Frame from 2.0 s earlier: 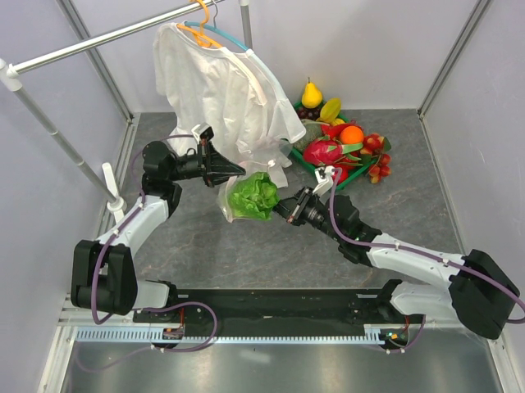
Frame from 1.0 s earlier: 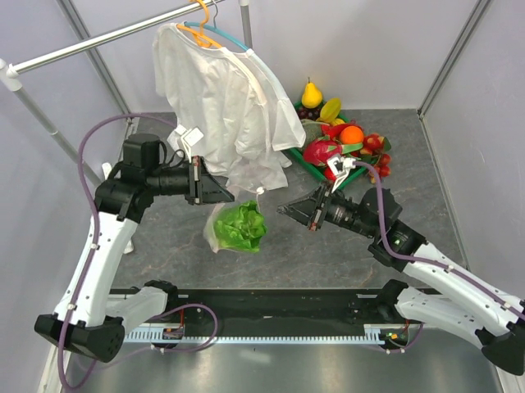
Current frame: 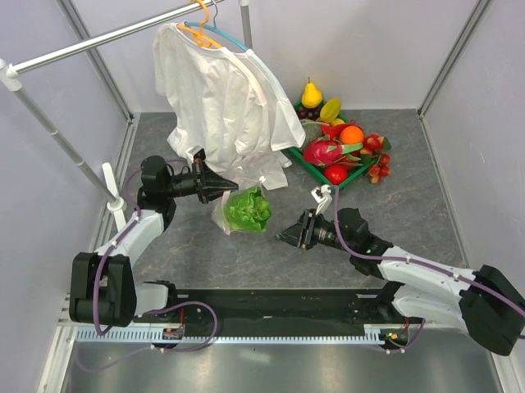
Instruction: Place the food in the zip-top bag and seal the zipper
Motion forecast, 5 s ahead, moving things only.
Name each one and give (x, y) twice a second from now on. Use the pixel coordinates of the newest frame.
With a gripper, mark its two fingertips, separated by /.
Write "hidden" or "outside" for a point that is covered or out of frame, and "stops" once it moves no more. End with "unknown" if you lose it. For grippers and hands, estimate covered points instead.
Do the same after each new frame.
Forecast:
clear zip-top bag: (244, 196) (244, 192) (244, 189) (244, 187) (256, 184) (251, 195) (246, 214) (250, 220) (251, 217) (251, 211) (250, 206)
green napa cabbage: (248, 210) (248, 204) (247, 201) (245, 198) (243, 193) (240, 209) (249, 223) (264, 235) (263, 234) (256, 229) (250, 221)
left gripper: (239, 185)/(239, 188) (238, 177)/(238, 180) (237, 174)/(237, 177) (236, 171)/(236, 174) (232, 166)/(232, 169) (225, 191)/(224, 195) (224, 195)/(221, 198) (225, 196)/(222, 199) (230, 191)/(228, 194) (238, 181)/(236, 184) (243, 179)/(241, 183)
right gripper: (281, 233)/(276, 237) (271, 219)/(268, 223) (267, 212)/(266, 217) (265, 206)/(264, 211) (265, 204)/(265, 208) (265, 206)/(265, 210) (265, 211)/(265, 214) (272, 209)/(272, 213) (292, 184)/(294, 189) (325, 145)/(332, 153) (336, 133)/(346, 142)

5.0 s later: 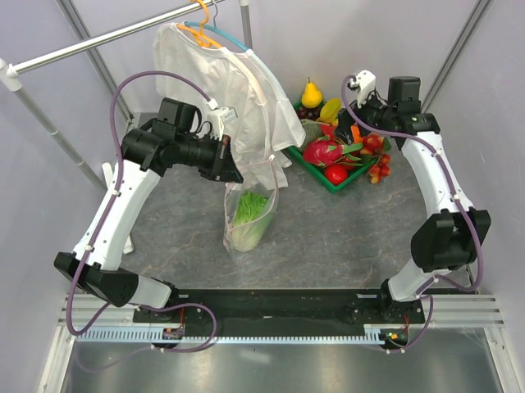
netted green melon: (308, 135) (308, 135) (308, 135) (308, 133) (311, 117) (316, 98) (324, 109) (278, 149) (247, 174) (239, 175) (241, 199)
left gripper: (243, 179)/(241, 183) (244, 180)/(242, 183) (244, 182)/(243, 185) (244, 182)/(243, 185) (243, 182)/(242, 185) (242, 182)/(240, 185) (239, 187)/(238, 190) (239, 189)/(237, 192) (233, 189)/(231, 192) (231, 189)/(229, 193) (232, 181)/(231, 184)
right gripper: (338, 133)/(349, 142) (314, 131)/(322, 141) (304, 121)/(315, 130) (306, 116)/(313, 121) (317, 97)/(321, 101) (331, 74)/(333, 78) (343, 79)/(343, 82) (299, 110)/(299, 113) (266, 136)/(266, 140) (259, 138)/(259, 143) (257, 160)/(258, 164)

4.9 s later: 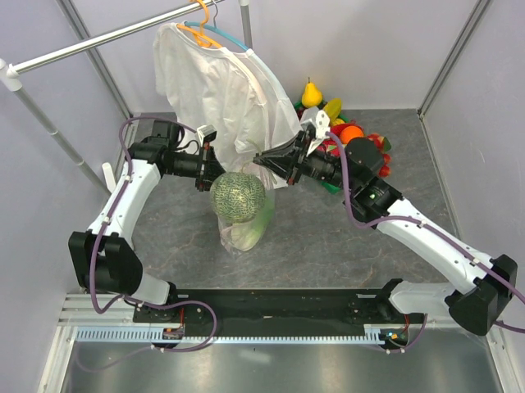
netted green melon: (238, 197) (246, 205) (244, 210) (242, 212) (241, 215) (243, 217) stops
left gripper: (231, 182)/(230, 185) (234, 180)/(234, 184) (236, 181)/(236, 185) (238, 184)/(237, 187) (239, 187)/(238, 190) (240, 188)/(238, 191) (238, 176)/(237, 179) (240, 180)/(239, 184) stops
right gripper: (253, 157)/(254, 161) (261, 174)/(261, 178) (251, 198)/(252, 202) (242, 206)/(244, 209) (233, 200)/(236, 204) (237, 195)/(246, 204) (264, 164)/(271, 198) (321, 171)/(338, 190) (368, 157)/(377, 168) (376, 149)/(384, 158) (372, 156)/(381, 165)

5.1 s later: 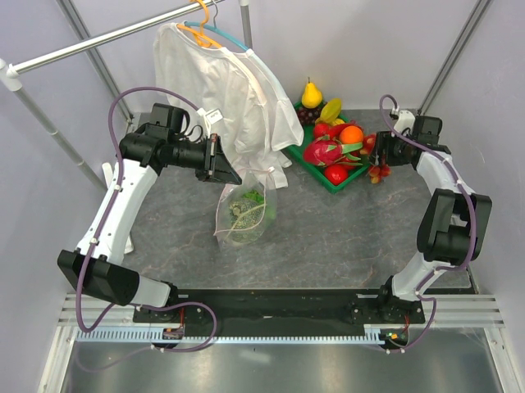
clear zip-top bag: (245, 208) (245, 208) (245, 208) (245, 208) (245, 208) (245, 208) (245, 208) (246, 208) (245, 208) (244, 203) (241, 198)
red lychee bunch: (377, 157) (376, 157) (381, 151) (396, 132) (320, 122) (252, 158) (237, 194) (237, 193) (242, 200) (248, 191) (243, 186)
left gripper: (242, 181)/(241, 184) (242, 182)/(241, 185) (242, 183)/(241, 186) (241, 183)/(240, 187) (241, 183)/(240, 187) (240, 183)/(239, 187) (239, 182)/(238, 185) (237, 180)/(236, 183) (236, 178)/(236, 181) (231, 174)/(230, 177) (226, 172)/(225, 175)
right gripper: (372, 157)/(381, 166) (376, 157)/(380, 164) (387, 147)/(389, 151) (410, 124)/(412, 128) (345, 118)/(345, 122) (278, 146)/(278, 150) (256, 180)/(256, 184) (253, 180)/(254, 183) (248, 187)/(251, 190) (244, 185)/(247, 189) (229, 190)/(236, 194)

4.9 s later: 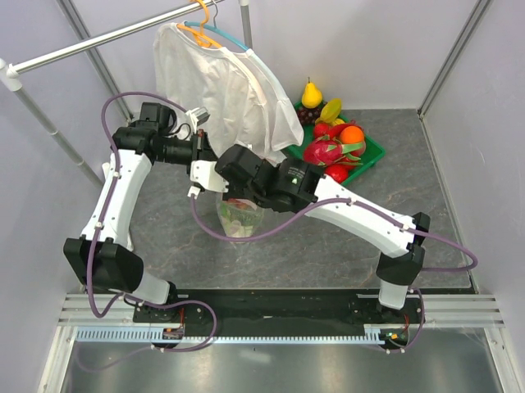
clear zip-top bag: (242, 198) (240, 197) (241, 197) (241, 196) (240, 197) (240, 199) (242, 200) (246, 203) (248, 210) (249, 216) (250, 218)
green napa cabbage: (240, 219) (239, 219) (239, 220) (239, 221) (239, 222) (242, 225) (245, 231) (250, 236) (251, 243) (249, 248) (248, 248)
netted green melon: (244, 211) (244, 210) (244, 210) (244, 210) (244, 212) (246, 214) (250, 218) (253, 222) (256, 229) (256, 233) (256, 234)
red lychee bunch: (243, 187) (242, 183) (242, 183) (241, 182) (239, 185) (238, 185) (237, 183) (236, 185) (238, 192) (242, 199) (244, 200)
left gripper: (227, 172)/(226, 175) (224, 171)/(223, 174) (224, 175)/(223, 178) (224, 178)/(223, 181) (222, 185)/(221, 188) (217, 185)/(216, 189) (215, 180)/(214, 184) (216, 186)/(215, 189) (220, 194)/(218, 197) (223, 199)/(221, 202) (224, 197)/(223, 201)
right gripper: (231, 188)/(235, 192) (223, 193)/(238, 200) (245, 181)/(253, 188) (268, 169)/(268, 176) (266, 178)/(266, 183) (267, 181)/(267, 184) (267, 180)/(268, 183) (268, 178)/(269, 182) (271, 184)/(273, 188) (293, 159)/(304, 166) (315, 123)/(333, 137)

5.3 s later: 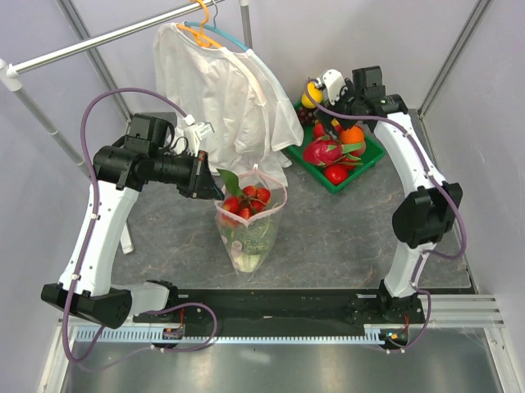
orange: (351, 136) (351, 136) (351, 136) (352, 136) (353, 135) (353, 135) (357, 134) (362, 121) (311, 132) (255, 176) (249, 192)
right gripper: (317, 117)/(336, 138) (329, 114)/(343, 115) (353, 123)/(363, 126) (351, 132)/(363, 133) (348, 139)/(363, 135) (348, 139)/(363, 135) (352, 137)/(366, 133) (357, 121)/(371, 124) (313, 123)/(315, 138) (262, 160)/(255, 183) (255, 174)/(247, 199)

